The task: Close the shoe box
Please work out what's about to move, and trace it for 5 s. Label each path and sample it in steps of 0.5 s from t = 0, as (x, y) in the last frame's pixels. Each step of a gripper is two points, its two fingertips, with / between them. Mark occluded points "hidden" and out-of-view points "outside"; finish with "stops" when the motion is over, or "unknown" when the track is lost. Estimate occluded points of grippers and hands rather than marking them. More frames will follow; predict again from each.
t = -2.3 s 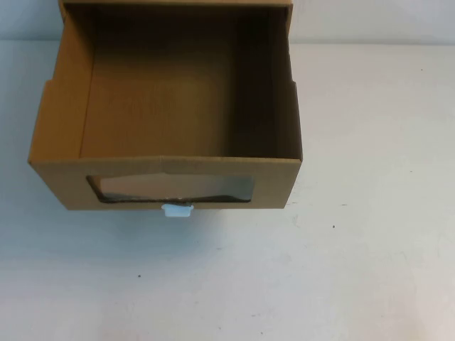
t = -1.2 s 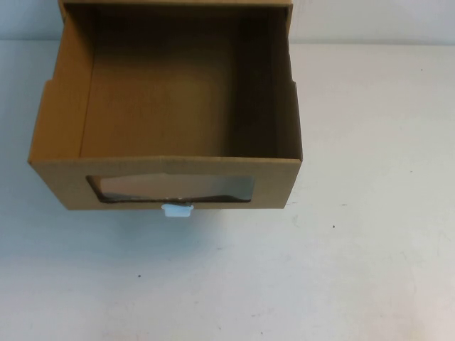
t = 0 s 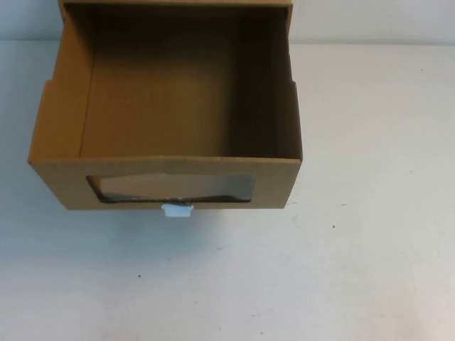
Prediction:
right gripper: outside outside outside outside outside outside outside outside (369, 209)/(368, 193) (217, 221)/(211, 205) (137, 217)/(128, 201)

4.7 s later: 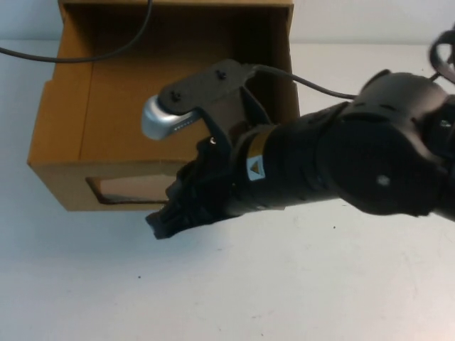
brown cardboard shoe box drawer with window: (171, 108) (168, 102) (171, 84) (175, 70) (175, 70) (176, 59) (177, 52) (176, 48) (176, 45) (175, 41) (175, 39)
right gripper: (158, 236)/(149, 220) (124, 204)/(114, 189) (135, 158)/(127, 143) (161, 123)/(156, 108) (146, 99)/(140, 82) (154, 77)/(150, 61) (154, 50)/(151, 32) (153, 35)/(151, 18) (153, 35)/(151, 18) (160, 22)/(158, 8) outside

